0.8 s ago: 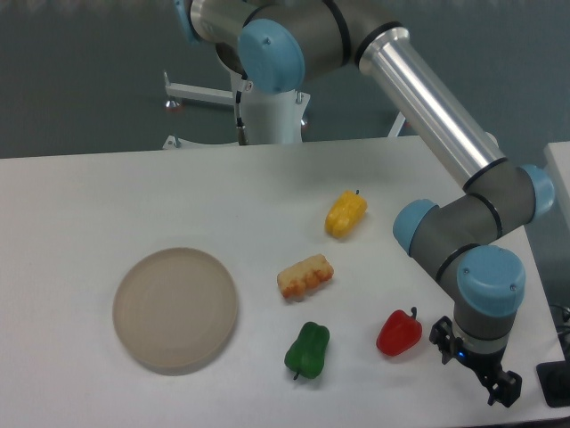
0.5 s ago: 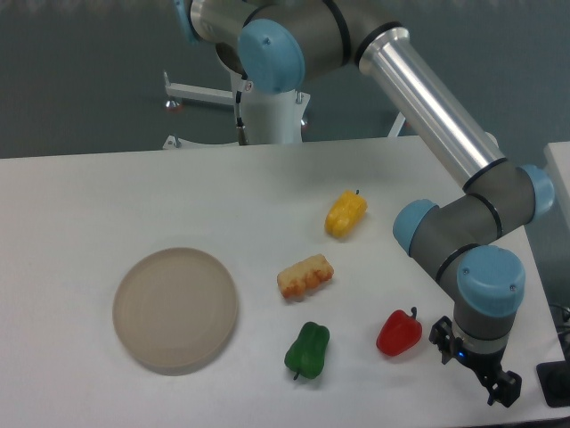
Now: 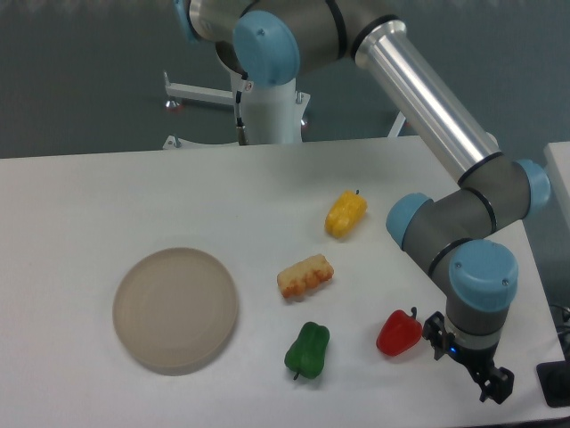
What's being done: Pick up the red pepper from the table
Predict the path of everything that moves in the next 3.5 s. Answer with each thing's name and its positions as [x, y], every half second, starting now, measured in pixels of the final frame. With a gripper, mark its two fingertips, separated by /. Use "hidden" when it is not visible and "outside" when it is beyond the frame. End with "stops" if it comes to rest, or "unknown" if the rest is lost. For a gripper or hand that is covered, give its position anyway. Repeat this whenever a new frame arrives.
red bell pepper: [399, 333] [399, 333] [399, 333] [399, 333] [399, 333] [400, 334] [412, 323] [434, 295]
gripper: [487, 397]/[442, 357] [460, 359]/[419, 321] [424, 339]/[388, 302] [421, 345]/[386, 308] [420, 347]/[385, 311] [417, 346]/[390, 317] [419, 340]/[400, 321] [450, 306]/[429, 286]

